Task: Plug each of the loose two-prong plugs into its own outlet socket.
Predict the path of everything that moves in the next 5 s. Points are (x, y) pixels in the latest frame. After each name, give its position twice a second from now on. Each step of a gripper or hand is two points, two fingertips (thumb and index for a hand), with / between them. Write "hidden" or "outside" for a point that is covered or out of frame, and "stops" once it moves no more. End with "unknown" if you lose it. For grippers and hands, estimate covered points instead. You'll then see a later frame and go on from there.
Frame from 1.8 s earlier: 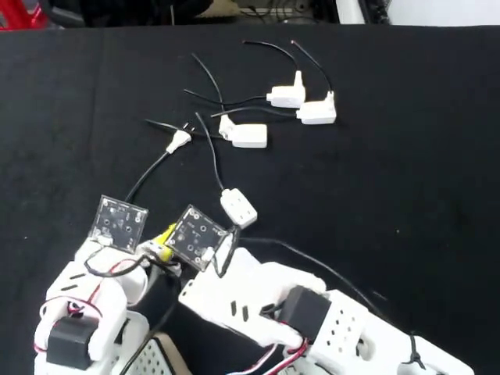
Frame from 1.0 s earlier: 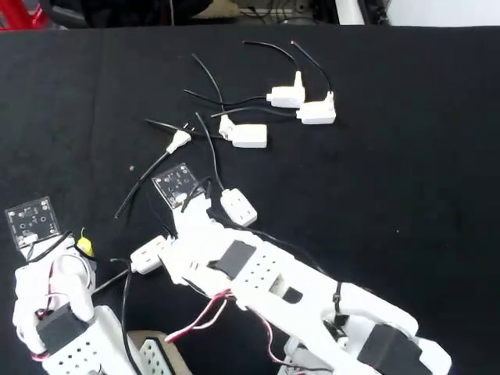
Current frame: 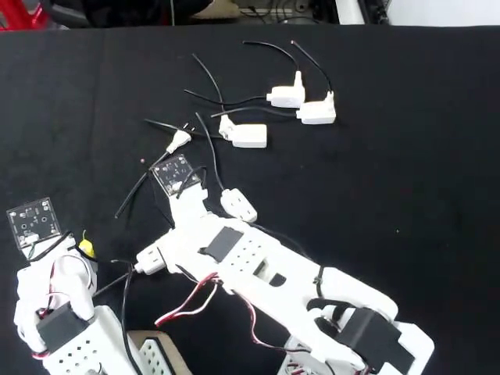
white socket with inserted plug: (155, 254) (162, 257) (177, 249) (216, 217) (231, 186) (283, 141) (324, 121) (328, 125) stops
white socket with black cord: (238, 207) (238, 207) (238, 207) (255, 198) stops
left gripper: (85, 238)/(77, 242) (85, 238)/(77, 242) (85, 238)/(77, 242) (87, 239)/(78, 243) (88, 239)/(80, 243) (88, 239)/(80, 243) (88, 239)/(80, 243) (88, 239)/(80, 243) (122, 226)/(109, 231) (178, 205)/(157, 210) (235, 184)/(206, 190)
right gripper: (160, 251)/(170, 241) (167, 254)/(176, 244) (182, 246)/(192, 236) (222, 216)/(233, 207) (240, 189)/(251, 180) (293, 144)/(305, 139) (332, 118)/(346, 117) (332, 117)/(351, 117) (335, 133)/(357, 134) (346, 156)/(364, 157) (357, 179)/(371, 181)

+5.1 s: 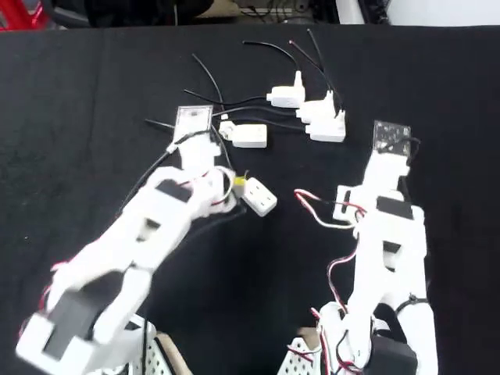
white socket with black cord: (257, 196) (257, 196) (224, 227) (184, 233) (145, 239) (137, 241) stops
left gripper: (246, 180)/(216, 186) (253, 170)/(225, 180) (212, 203)/(207, 198) (165, 217)/(159, 211) (117, 230)/(112, 224) (116, 221)/(95, 232) (122, 210)/(87, 235) (122, 194)/(88, 222) (123, 174)/(91, 207) (109, 182)/(93, 196) (98, 200)/(91, 201)

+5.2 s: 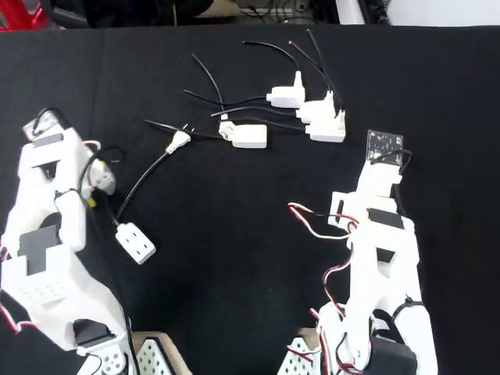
white socket with black cord: (135, 243) (124, 254) (115, 276) (115, 276) (115, 276) (115, 276) (115, 276) (114, 275) stops
left gripper: (94, 205)/(87, 206) (67, 259)/(56, 259) (71, 266)/(45, 277) (97, 295)/(69, 301) (120, 303)/(95, 287) (135, 302)/(105, 283) (145, 289)/(110, 275) (141, 283)/(111, 272) (132, 288)/(111, 273) (123, 292)/(110, 273) (130, 275)/(115, 262)

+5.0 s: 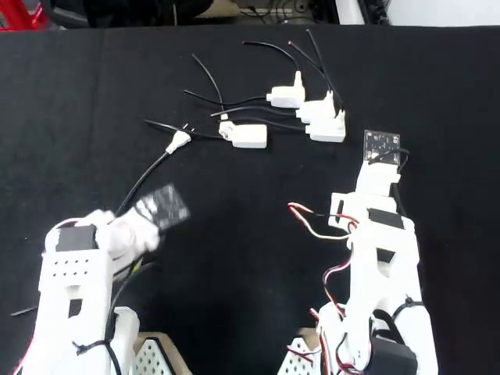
white socket with black cord: (111, 273) hidden hidden (174, 243) stops
white socket with black cord: (248, 136) (248, 136) (248, 136) (248, 136) (248, 136) (248, 136) (248, 136) (248, 136) (248, 136) (250, 142) (257, 167)
white two-prong plug with black cord: (227, 127) (227, 127) (227, 127) (227, 127) (227, 127) (227, 127) (227, 127) (227, 127) (227, 127) (227, 134) (230, 165)
left gripper: (130, 275)/(115, 262) (170, 231)/(155, 222) (188, 256)/(161, 235) (190, 268)/(153, 246) (141, 239)/(102, 246) (142, 251)/(102, 255) (143, 252)/(104, 256) (145, 254)/(106, 256) stops
right gripper: (354, 190)/(367, 192) (354, 190)/(367, 192) (353, 190)/(366, 192) (341, 185)/(354, 187) (282, 164)/(295, 160) (236, 143)/(248, 136) (254, 126)/(268, 120) (271, 109)/(287, 103) (285, 99)/(302, 91) (282, 117)/(296, 106) (274, 135)/(287, 123)
human hand: outside outside outside outside outside outside outside outside (285, 368)/(312, 357) (293, 373)/(337, 369) outside

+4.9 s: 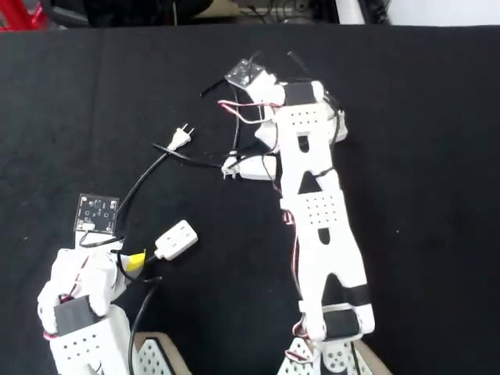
white socket with black cord: (257, 167) (257, 167) (257, 167) (257, 167) (257, 167) (261, 165) (270, 166) (272, 166) (277, 168) stops
white two-prong plug with black cord: (230, 165) (230, 165) (230, 165) (230, 165) (230, 165) (233, 162) (235, 166) (231, 180) (220, 216) (230, 223) (230, 221)
right gripper: (273, 141)/(287, 128) (276, 114)/(290, 103) (281, 109)/(298, 101) (246, 156)/(264, 147) (227, 164)/(248, 158) (227, 160)/(245, 157) (228, 162)/(243, 159) (226, 176)/(241, 171) (215, 216)/(227, 207) (224, 226)/(237, 216) (225, 225)/(238, 216)

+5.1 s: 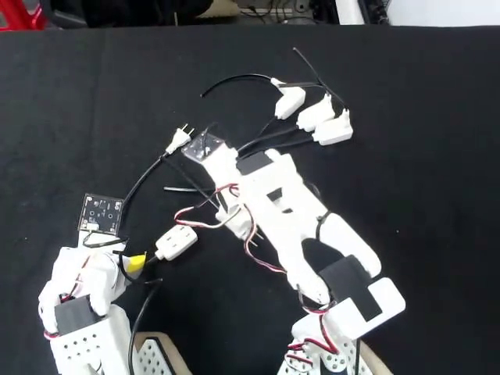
white two-prong plug with black cord: (230, 221) (234, 224) (243, 230) (251, 234) (252, 241) (251, 243) (251, 243) (248, 246) (247, 243) (257, 232) (250, 223)
right gripper: (226, 225)/(238, 216) (229, 227)/(241, 218) (237, 232)/(250, 221) (244, 232)/(258, 221) (249, 228)/(265, 218) (245, 238)/(262, 226) (242, 245)/(258, 232) (240, 247)/(254, 234) (241, 245)/(253, 235) (251, 235)/(262, 225) (244, 227)/(255, 216)

